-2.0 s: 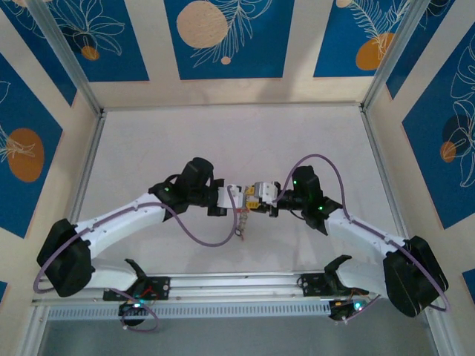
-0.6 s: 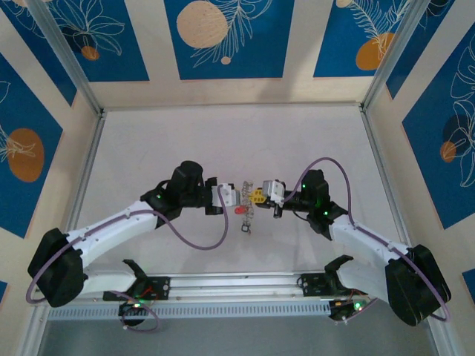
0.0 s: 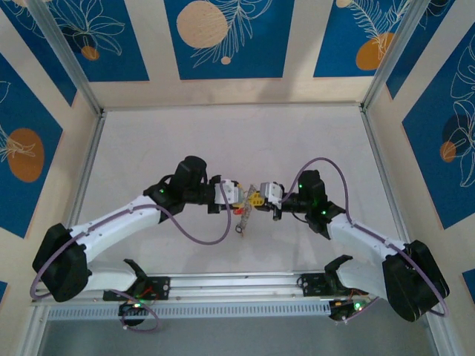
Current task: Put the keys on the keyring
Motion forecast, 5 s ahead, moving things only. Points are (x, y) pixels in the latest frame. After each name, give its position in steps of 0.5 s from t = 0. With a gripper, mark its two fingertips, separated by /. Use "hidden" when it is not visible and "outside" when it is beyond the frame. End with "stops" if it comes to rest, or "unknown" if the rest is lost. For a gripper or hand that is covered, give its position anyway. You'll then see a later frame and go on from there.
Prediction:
metal ring disc with keyrings: (248, 205) (248, 208) (248, 208) (248, 208) (247, 206) (246, 206) (245, 207) (245, 210) (244, 213) (243, 216) (241, 219)
key with red tag: (239, 211) (240, 211) (239, 211) (238, 211) (237, 212) (235, 213) (234, 214) (233, 214) (233, 215) (232, 216) (231, 220)
key with black tag: (238, 229) (237, 231) (240, 232) (244, 233) (244, 232) (244, 232) (244, 234) (245, 235) (247, 236) (247, 239) (241, 244)
key with red and white tag: (242, 234) (239, 236) (242, 238) (246, 240) (246, 238) (245, 237) (244, 238) (244, 239) (245, 241) (243, 242) (239, 244)
robot's left gripper: (243, 192)/(243, 201) (243, 197)/(243, 204) (243, 202)/(242, 205) (244, 204)/(244, 204) (244, 201)/(244, 201) (244, 202)/(244, 202) (243, 203)/(243, 203) (246, 202)/(245, 206) (244, 206)/(244, 206) (240, 209)/(240, 209) (239, 214)/(239, 214)
robot's right gripper: (249, 200)/(249, 199) (248, 202)/(248, 201) (248, 202)/(248, 201) (248, 202)/(248, 202) (249, 201)/(250, 197) (248, 202)/(249, 199) (248, 203)/(248, 203) (248, 208)/(248, 207) (247, 207)/(248, 205) (252, 209)/(254, 198) (247, 220)/(248, 208)

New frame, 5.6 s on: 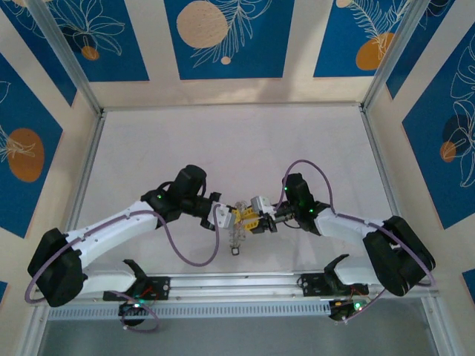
metal ring disc with keyrings: (238, 222) (238, 220) (238, 218) (237, 215) (238, 215) (239, 210) (239, 209) (236, 203) (231, 195) (225, 187) (220, 187)
key with red tag: (230, 224) (231, 223) (232, 221) (232, 220) (234, 221) (231, 218) (231, 218) (228, 215) (223, 209) (218, 202) (219, 205)
key with black tag: (235, 251) (239, 247) (243, 244) (247, 240) (247, 239) (251, 231) (247, 232) hidden hidden hidden hidden
key with red and white tag: (235, 246) (238, 245) (241, 243) (245, 241) (245, 242) (247, 236) (244, 238) hidden hidden hidden hidden
robot's left gripper: (239, 217)/(239, 217) (238, 213)/(238, 213) (237, 212)/(237, 212) (236, 210)/(236, 210) (236, 210)/(236, 210) (237, 201)/(237, 203) (234, 195)/(234, 203) (212, 173)/(225, 198) (178, 171)/(201, 186) (161, 173)/(187, 184) (140, 177)/(169, 182)
robot's right gripper: (242, 227)/(240, 219) (241, 231)/(240, 219) (240, 220)/(241, 215) (242, 215)/(242, 214) (242, 208)/(242, 207) (242, 203)/(242, 202) (245, 200)/(245, 199) (249, 194)/(249, 193) (249, 174)/(249, 173) (241, 157)/(241, 156) (235, 157)/(234, 156)

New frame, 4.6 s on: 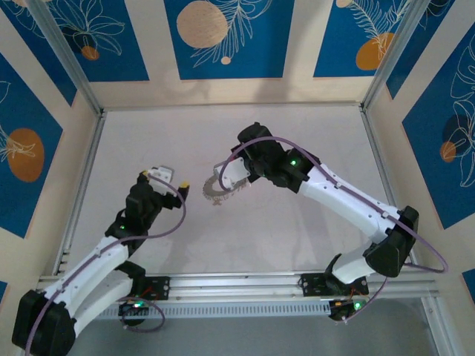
metal ring disc with keyrings: (224, 185) (219, 188) (216, 185) (211, 175) (213, 174) (221, 173) (233, 172) (239, 174) stops
key with red tag: (217, 201) (219, 207) (213, 205) (207, 195) (203, 189) (201, 187) (209, 185) (214, 185) stops
key with black tag: hidden hidden hidden hidden (239, 180) hidden (240, 166) stops
key with red and white tag: hidden hidden hidden hidden (229, 179) (220, 166) (221, 158) (226, 158) stops
robot's left gripper: (156, 173)/(183, 182) (140, 177)/(169, 182) (139, 178)/(168, 183) (137, 180)/(166, 183) (140, 181)/(168, 185) (145, 181)/(172, 188) (146, 181)/(173, 189) (146, 181)/(173, 188) (148, 176)/(175, 185) (146, 177)/(171, 183) (145, 170)/(170, 173)
robot's right gripper: (238, 155)/(237, 155) (234, 158)/(233, 157) (228, 162)/(227, 161) (219, 149)/(219, 148) (225, 157)/(225, 157) (241, 155)/(241, 154) (260, 163)/(260, 163) (276, 177)/(276, 170) (283, 177)/(299, 159) (292, 175)/(314, 169) (298, 164)/(322, 162)

